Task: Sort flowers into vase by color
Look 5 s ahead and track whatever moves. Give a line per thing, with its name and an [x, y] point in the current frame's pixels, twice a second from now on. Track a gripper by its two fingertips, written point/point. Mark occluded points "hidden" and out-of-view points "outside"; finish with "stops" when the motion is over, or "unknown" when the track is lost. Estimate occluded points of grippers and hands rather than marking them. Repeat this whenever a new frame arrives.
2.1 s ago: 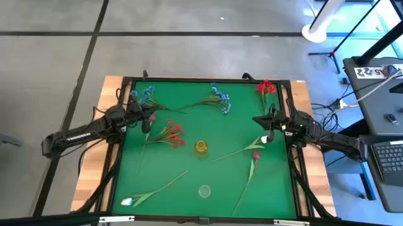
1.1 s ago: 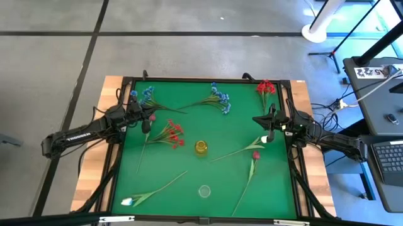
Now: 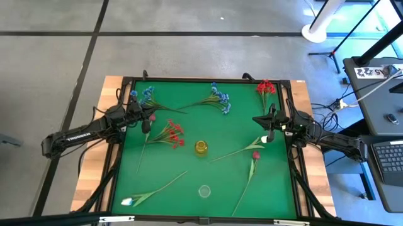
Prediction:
robot's left gripper: [159, 107]/[159, 107] [159, 107]/[159, 107] [159, 107]/[159, 107] [159, 107]/[159, 107] [159, 107]/[159, 107] [159, 107]/[159, 107] [159, 104]/[159, 104] [163, 106]/[163, 106] [159, 116]/[159, 116] [154, 131]/[158, 137] [150, 137]/[153, 144]

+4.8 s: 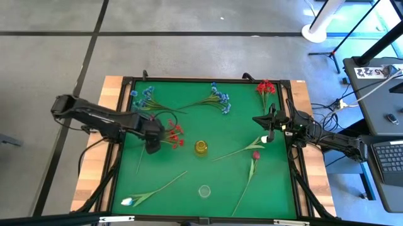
red flower bunch: [168, 136] [168, 136] [168, 136] [176, 123] [184, 110] [188, 103] [203, 120] [204, 121] [203, 131] [207, 132] [211, 134]
robot's left gripper: [151, 134]/[154, 141] [150, 136]/[153, 144] [152, 140]/[155, 146] [157, 141]/[158, 141] [173, 126]/[173, 126] [195, 117]/[195, 117] [207, 129]/[207, 130] [206, 131]/[206, 133] [204, 129]/[204, 138] [192, 125]/[193, 135] [150, 120]/[157, 126]

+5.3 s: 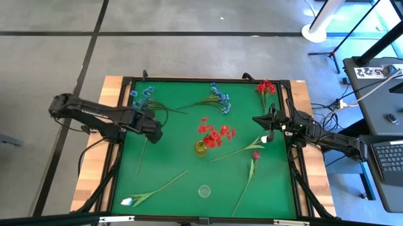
pinkish-red tulip: [145, 139] [146, 139] [146, 138] [152, 133] [180, 114] [185, 114] [188, 114] [193, 116] [197, 120] [194, 124] [191, 127]
robot's left gripper: [146, 127]/[153, 132] [141, 133]/[148, 138] [144, 136]/[151, 138] [153, 132]/[153, 132] [187, 117]/[187, 117] [192, 123]/[192, 123] [190, 122]/[190, 122] [200, 125]/[200, 126] [201, 125]/[201, 126] [199, 126]/[200, 133] [185, 124]/[186, 134]

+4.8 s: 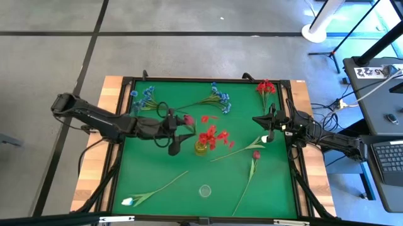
red flower bunch: [265, 96] [265, 96] [265, 96] [265, 96] [265, 96] [265, 96] [265, 96] [264, 96] [263, 97] [260, 93] [258, 79]
robot's left gripper: [193, 124]/[194, 135] [174, 116]/[177, 125] [174, 108]/[178, 116] [178, 97]/[181, 104] [179, 94]/[182, 102] [179, 105]/[181, 112] [181, 116]/[181, 124] [179, 116]/[180, 125] [179, 115]/[180, 124] [179, 114]/[180, 123] [180, 110]/[182, 119]
robot's right gripper: [253, 119]/[253, 118] [253, 119]/[253, 118] [256, 114]/[256, 113] [262, 109]/[262, 108] [264, 99]/[264, 99] [267, 106]/[271, 105] [266, 103]/[274, 102] [259, 103]/[267, 102] [262, 104]/[265, 103] [264, 103]/[264, 103] [254, 86]/[254, 86]

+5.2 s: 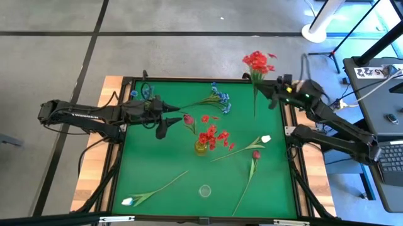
red flower bunch: [258, 72] [255, 93] [254, 108] [251, 103] [232, 92] [222, 93] [220, 93] [218, 91] [204, 84] [181, 89] [174, 104]
robot's left gripper: [180, 110]/[182, 118] [181, 108]/[182, 117] [181, 108]/[182, 117] [181, 104]/[181, 114] [199, 105]/[199, 115] [210, 102]/[211, 113] [212, 101]/[214, 111] [216, 105]/[216, 108] [206, 100]/[206, 100] [183, 105]/[183, 105] [188, 127]/[188, 128]
robot's right gripper: [255, 85]/[255, 85] [246, 108]/[246, 108] [255, 124]/[255, 124] [242, 111]/[242, 111] [222, 104]/[222, 104] [216, 104]/[216, 104] [215, 105]/[215, 105] [214, 104]/[214, 103] [224, 111]/[225, 101] [244, 112]/[245, 102] [256, 114]/[257, 106]

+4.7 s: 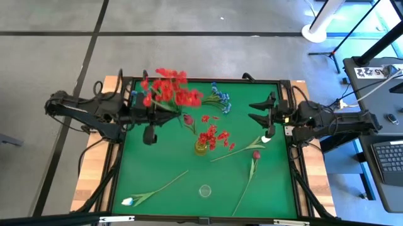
red flower bunch: [171, 95] [176, 110] [184, 121] [192, 124] [196, 125] [192, 135] stops
robot's left gripper: [181, 114]/[181, 115] [189, 131]/[189, 131] [191, 135]/[191, 136] [200, 135]/[200, 135] [202, 134]/[202, 135] [201, 136]/[201, 144] [192, 134]/[192, 144] [173, 130]/[176, 138] [166, 105]/[171, 111] [178, 100]/[182, 106] [188, 102]/[192, 108]
robot's right gripper: [249, 114]/[250, 105] [258, 113]/[258, 106] stops

